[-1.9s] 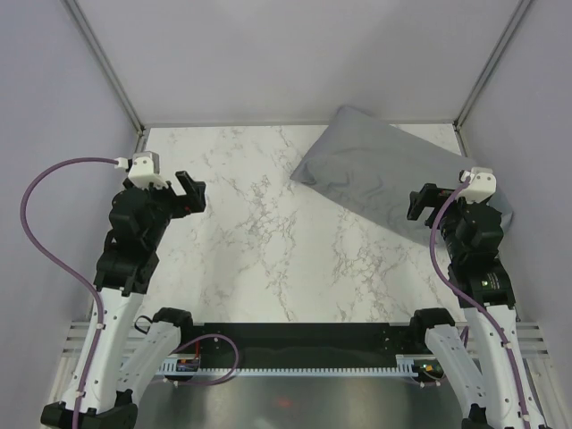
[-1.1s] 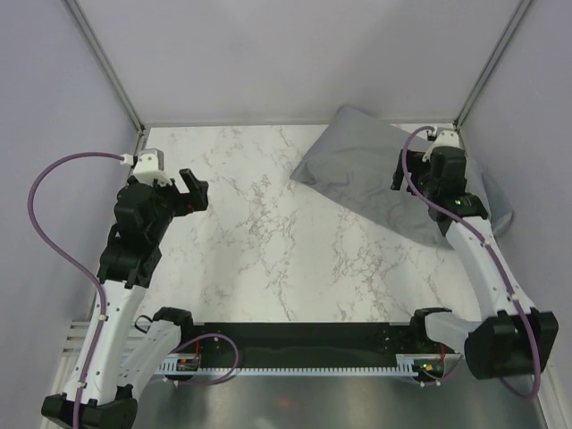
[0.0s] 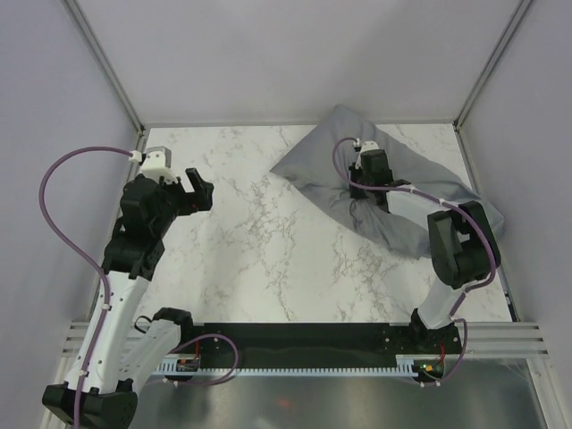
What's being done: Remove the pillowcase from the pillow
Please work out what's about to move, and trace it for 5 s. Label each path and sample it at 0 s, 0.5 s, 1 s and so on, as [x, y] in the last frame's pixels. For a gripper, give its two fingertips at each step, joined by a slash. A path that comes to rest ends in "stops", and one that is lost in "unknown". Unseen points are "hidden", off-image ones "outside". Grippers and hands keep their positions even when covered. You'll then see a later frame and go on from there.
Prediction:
gray pillowcase: [384, 183] [346, 225] [341, 236] [340, 236] [317, 230] [305, 228] [298, 226] [295, 227] [276, 222] [265, 221] [264, 221]
robot's left gripper: [180, 187]/[211, 184] [185, 190]/[215, 187] [221, 226]/[249, 223] [248, 232]/[256, 231] [231, 232]/[231, 232] [210, 236]/[210, 236] [201, 230]/[201, 230] [190, 223]/[213, 213] [220, 225]/[247, 222] [263, 225]/[291, 229] [292, 227]/[319, 235]
robot's right gripper: [351, 190]/[351, 190] [311, 234]/[311, 234] [319, 257]/[319, 257] [313, 259]/[313, 259] [291, 250]/[291, 250] [274, 247]/[284, 240] [324, 222]/[349, 216] [340, 259]/[357, 257] [318, 259]/[318, 259] [312, 256]/[334, 251] [345, 242]/[371, 242]

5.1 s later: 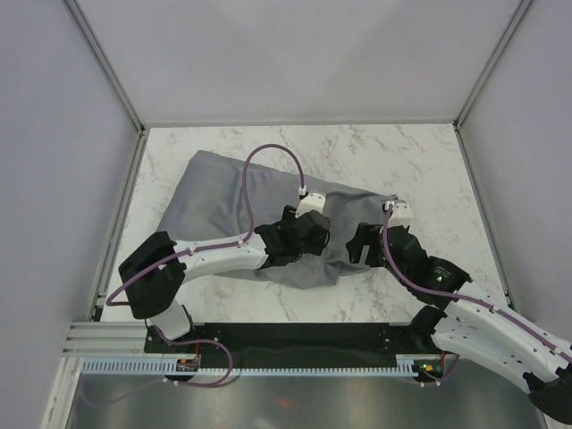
gray pillowcase: [264, 221] [262, 221] [249, 218] [239, 219] [240, 221] [243, 223] [243, 223] [243, 223] [242, 222] stops
robot's left gripper: [295, 231]/[319, 239] [305, 227]/[306, 227] [264, 194]/[264, 194] [245, 210]/[245, 210] [251, 218]/[278, 223] [297, 239]/[321, 260] [310, 254]/[328, 278] [317, 251]/[317, 251] [303, 215]/[303, 215] [278, 225]/[278, 225] [238, 227]/[238, 227]
robot's right gripper: [347, 244]/[374, 244] [353, 245]/[380, 245] [354, 242]/[383, 242] [334, 248]/[358, 246] [329, 270]/[348, 268] [346, 261]/[367, 262] [362, 250]/[385, 254] [362, 254]/[386, 256] [339, 250]/[360, 248] [331, 251]/[351, 249] [324, 255]/[345, 252]

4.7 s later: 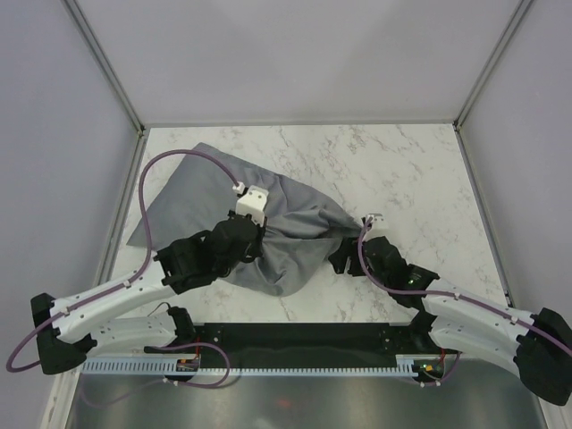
robot's left gripper: [264, 228]/[264, 228] [226, 231]/[226, 231] [214, 236]/[235, 236] [216, 229]/[248, 231] [245, 231]/[276, 241] [256, 238]/[279, 249] [270, 255]/[270, 255] [283, 283]/[283, 283] [259, 276]/[272, 285] [275, 225]/[307, 243] [264, 230]/[291, 246]
robot's right gripper: [329, 257]/[350, 256] [314, 256]/[335, 250] [299, 254]/[317, 244] [299, 243]/[319, 233] [302, 240]/[308, 237] [304, 239]/[305, 239] [314, 205]/[314, 205] [326, 179]/[326, 179] [316, 183]/[316, 183] [315, 188]/[315, 188] [316, 191]/[316, 191]

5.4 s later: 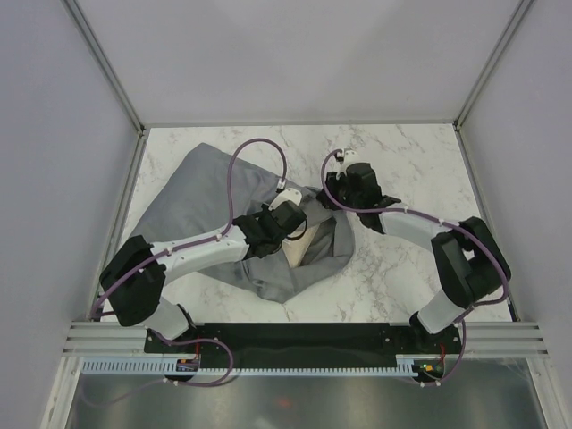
gray pillowcase: [243, 223] [243, 223] [241, 223] [237, 222] [237, 218] [247, 213] [254, 210] [266, 207] [280, 205] [283, 205] [275, 199]
cream pillow: [235, 218] [235, 218] [234, 218] [231, 217] [234, 214] [244, 208] [253, 204] [265, 202] [281, 204] [285, 205] [276, 197]
robot's left gripper: [268, 228]/[268, 228] [268, 227]/[268, 227] [267, 234]/[267, 234] [265, 237]/[265, 237] [262, 230]/[262, 230] [251, 236]/[281, 244] [262, 249]/[283, 254] [254, 236]/[255, 236] [249, 214]/[254, 215] [245, 205]/[275, 210] [260, 242]/[282, 254]
robot's right gripper: [318, 197]/[324, 196] [310, 237]/[327, 232] [299, 248]/[314, 245] [286, 249]/[286, 249] [297, 226]/[297, 226] [310, 208]/[310, 208] [313, 204]/[313, 204] [326, 216]/[326, 216] [334, 231]/[334, 231] [335, 238]/[335, 238] [318, 228]/[318, 228]

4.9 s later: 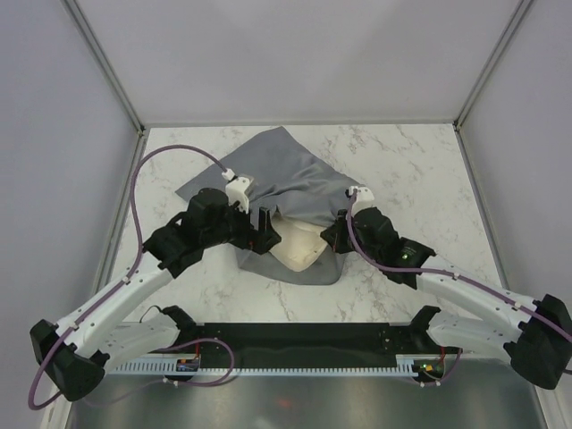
gray pillowcase: [278, 202] [267, 192] [267, 192] [267, 195] [263, 202] [262, 205] [263, 206] [263, 207] [263, 207] [259, 203] [259, 203]
cream pillow: [280, 200] [266, 190] [266, 189] [266, 192] [261, 196] [260, 198] [261, 199] [261, 199] [261, 200] [259, 205] [260, 206]
robot's left gripper: [255, 228]/[280, 238] [262, 249]/[288, 261] [256, 243]/[285, 250] [265, 245]/[276, 248] [262, 251]/[262, 251] [255, 253]/[255, 253] [253, 254]/[253, 254] [254, 256]/[254, 256] [252, 254]/[252, 254] [247, 258]/[247, 258] [245, 261]/[245, 261]
robot's right gripper: [323, 233]/[323, 233] [309, 218]/[309, 218] [306, 220]/[306, 220] [298, 228]/[298, 228] [287, 241]/[301, 236] [305, 247]/[327, 240] [299, 258]/[319, 252] [297, 262]/[316, 254] [300, 268]/[300, 268] [336, 231]/[336, 231] [359, 220]/[359, 220]

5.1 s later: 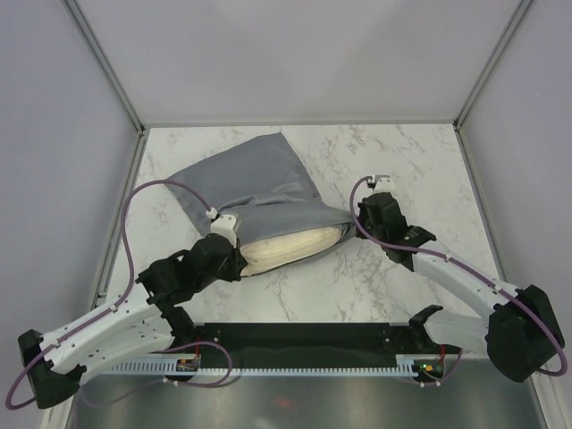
gray pillowcase: [259, 203] [253, 204] [248, 201] [251, 199] [260, 198] [268, 199] [270, 202] [271, 206] [274, 209] [278, 211] [279, 212]
cream pillow: [260, 206] [259, 209] [259, 210] [263, 206] [272, 202] [283, 201] [285, 203] [287, 207] [289, 210] [294, 212] [295, 213]
robot's left gripper: [244, 261]/[244, 261] [245, 260]/[245, 260] [248, 264]/[248, 264] [273, 263]/[273, 263] [311, 247]/[311, 247] [323, 246]/[323, 246] [329, 249]/[329, 249] [327, 254]/[347, 270] [260, 222]/[289, 230] [246, 224]/[276, 225] [274, 230]/[274, 230]
robot's right gripper: [358, 221]/[358, 221] [346, 215]/[346, 215] [332, 184]/[332, 184] [331, 177]/[355, 174] [343, 232]/[368, 235] [339, 227]/[355, 235] [331, 224]/[344, 234] [341, 233]/[341, 233] [347, 233]/[347, 233] stops

